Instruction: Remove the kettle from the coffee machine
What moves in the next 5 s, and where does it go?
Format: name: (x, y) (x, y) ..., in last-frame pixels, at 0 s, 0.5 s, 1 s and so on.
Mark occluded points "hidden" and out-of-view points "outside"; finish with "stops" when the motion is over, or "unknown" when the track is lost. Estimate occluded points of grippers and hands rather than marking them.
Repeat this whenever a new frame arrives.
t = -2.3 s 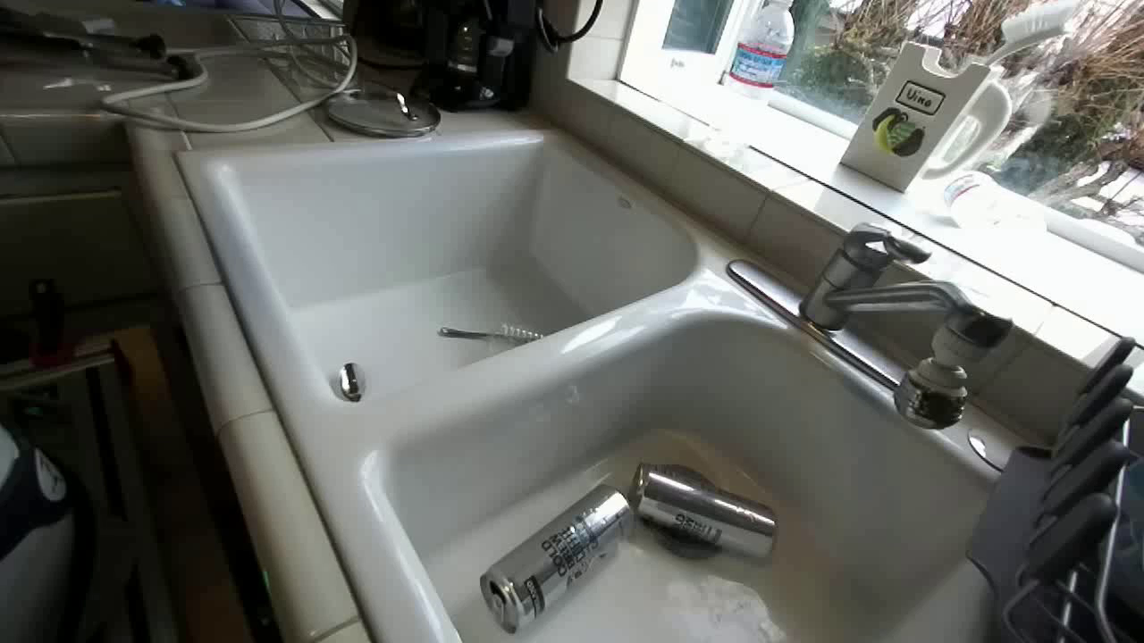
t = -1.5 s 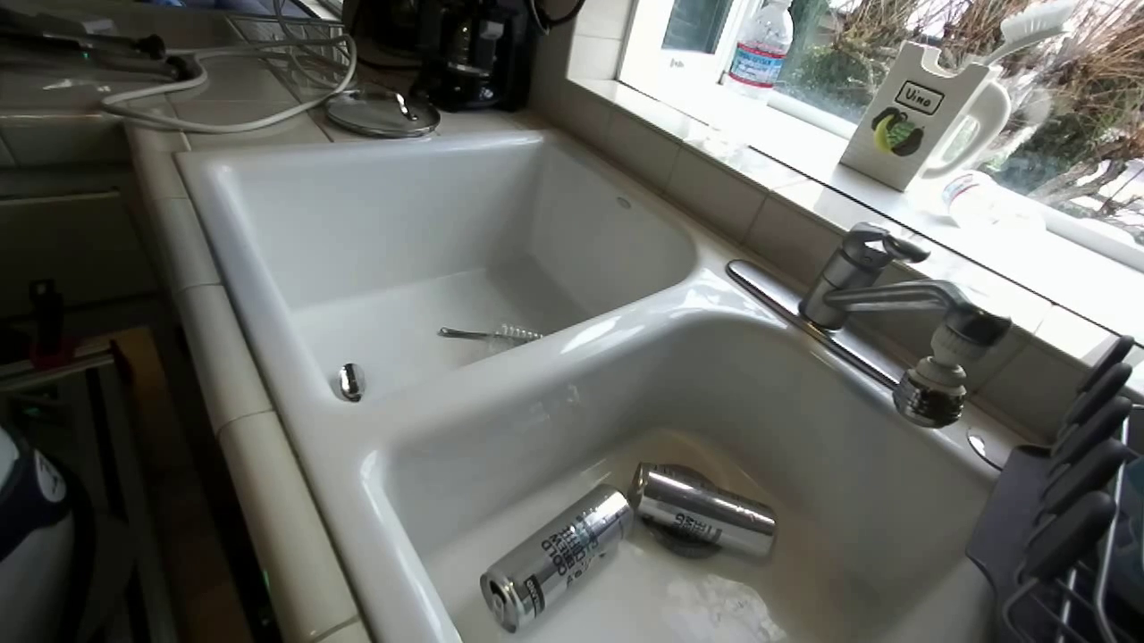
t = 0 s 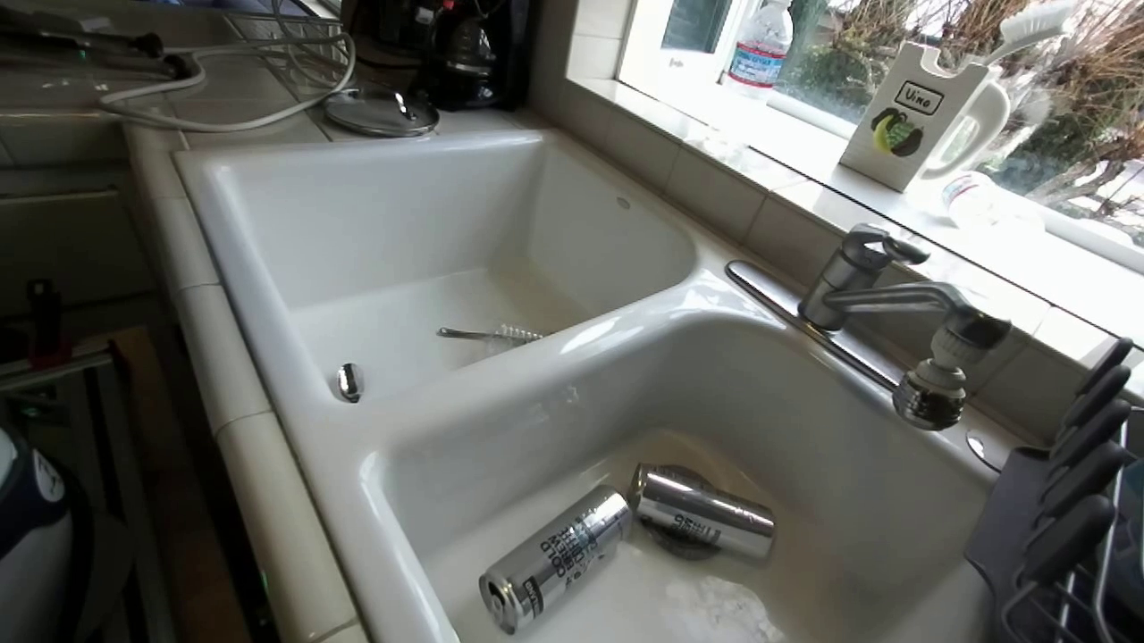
glass coffee carafe: (468, 46) (467, 46) (465, 46) (465, 46) (465, 46) (465, 46) (461, 45) (452, 42) (440, 38) (424, 33) (408, 29)

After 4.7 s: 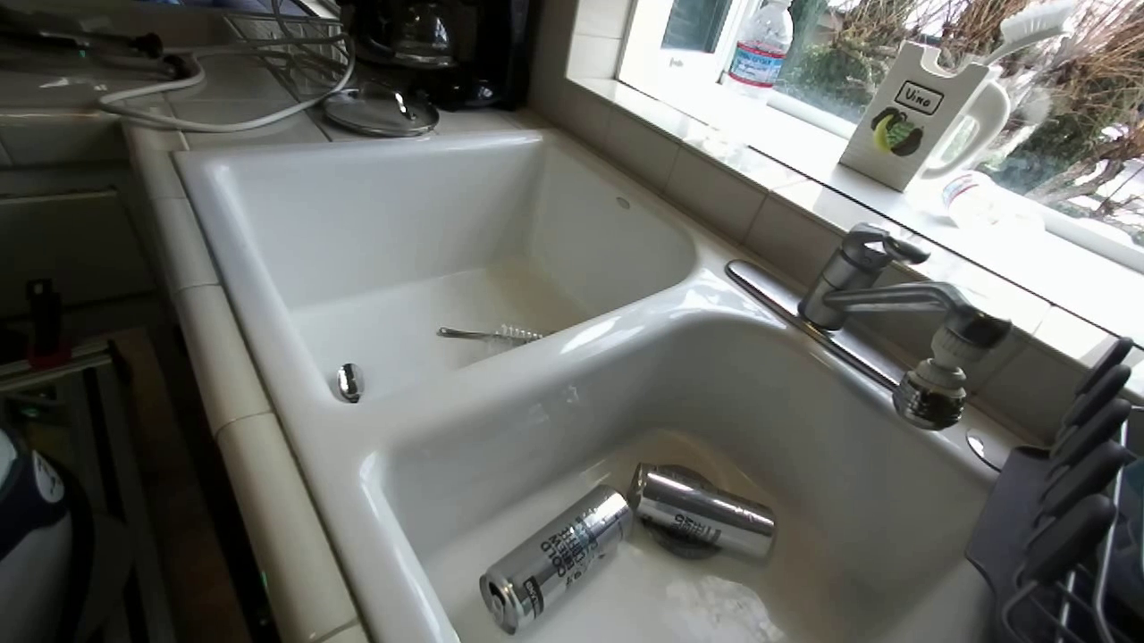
glass coffee carafe: (417, 30) (401, 27) (395, 27) (390, 27) (381, 27) (374, 22) (371, 18) (369, 15) (367, 13) (373, 17) (379, 24)

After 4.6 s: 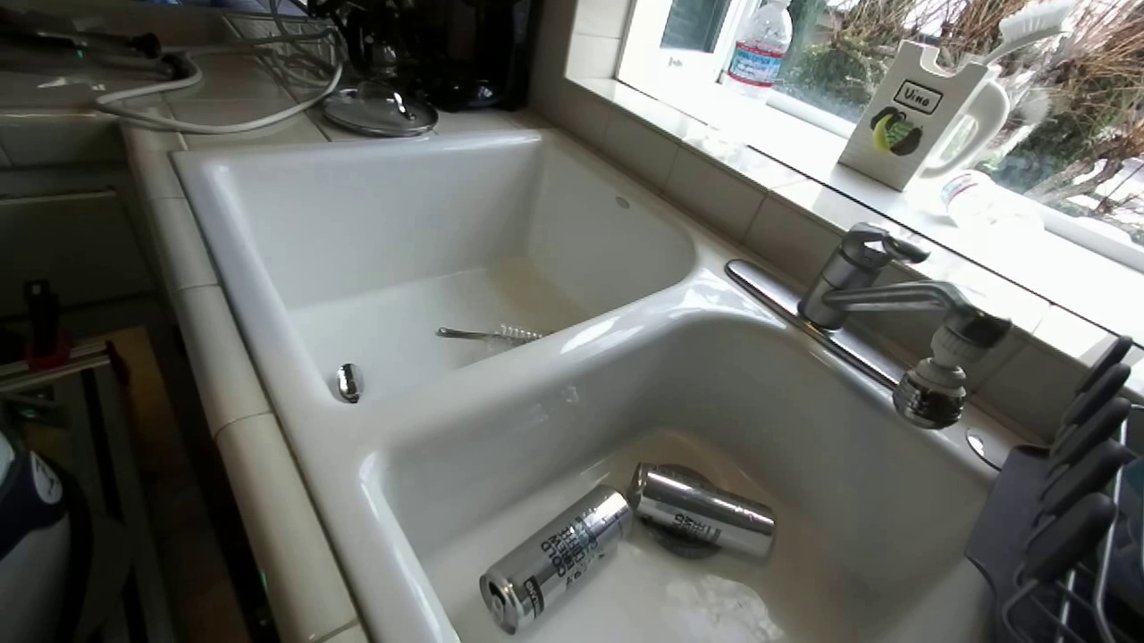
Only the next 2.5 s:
glass coffee carafe: (374, 18) (380, 26) (385, 31) stops

